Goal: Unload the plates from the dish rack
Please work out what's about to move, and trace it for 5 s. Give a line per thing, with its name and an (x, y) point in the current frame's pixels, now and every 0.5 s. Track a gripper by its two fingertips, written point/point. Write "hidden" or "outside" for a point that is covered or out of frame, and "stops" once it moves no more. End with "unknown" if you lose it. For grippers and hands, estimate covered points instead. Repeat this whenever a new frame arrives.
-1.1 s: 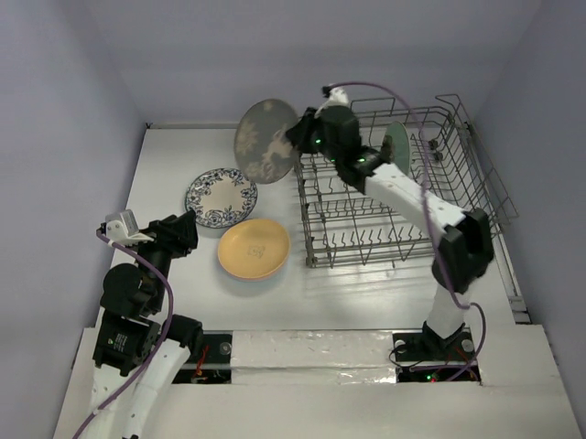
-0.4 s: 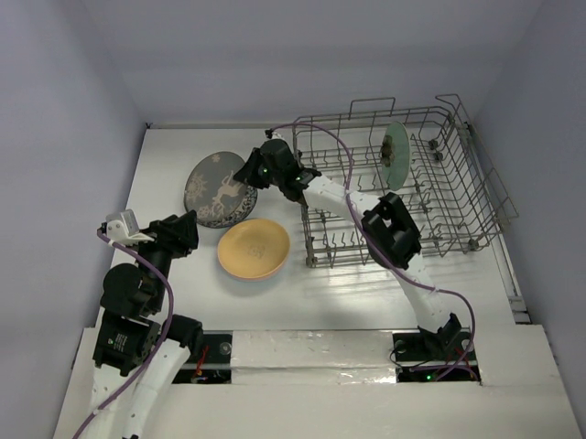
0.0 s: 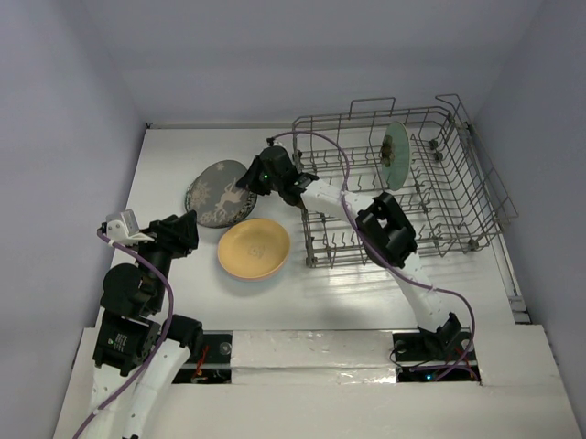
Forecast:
green plate with flower: (396, 156) (396, 156) (396, 156) (396, 156) hidden (396, 156) (397, 155) (385, 149) (316, 130) (242, 171) (221, 188)
robot's right gripper: (236, 185)/(238, 186) (230, 186)/(245, 191) (233, 184)/(255, 187) (260, 166)/(260, 166) (388, 143)/(410, 152) (403, 161)/(414, 164) (412, 163)/(414, 163) (421, 146)/(423, 146) (345, 133)/(346, 133) (255, 176)/(256, 176) (238, 189)/(239, 190)

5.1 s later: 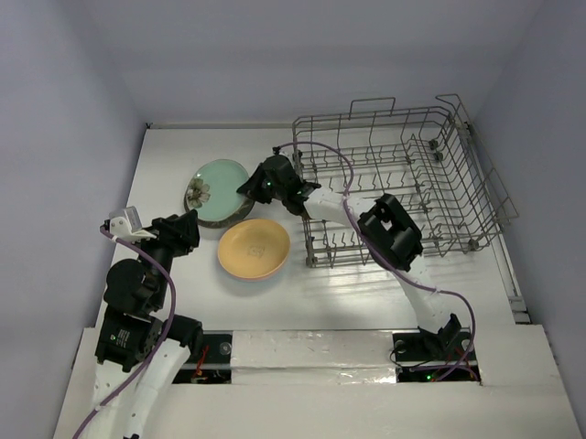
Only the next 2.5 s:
robot's left gripper: (176, 214)/(193, 209) (176, 214)/(193, 209) (176, 214)/(193, 209) (176, 214)/(193, 209) (177, 214)/(202, 208) (178, 211)/(205, 206)
robot's right gripper: (237, 191)/(238, 192) (235, 193)/(238, 195) (231, 192)/(250, 198) (258, 180)/(258, 180) (336, 152)/(354, 154) (403, 191)/(424, 196)

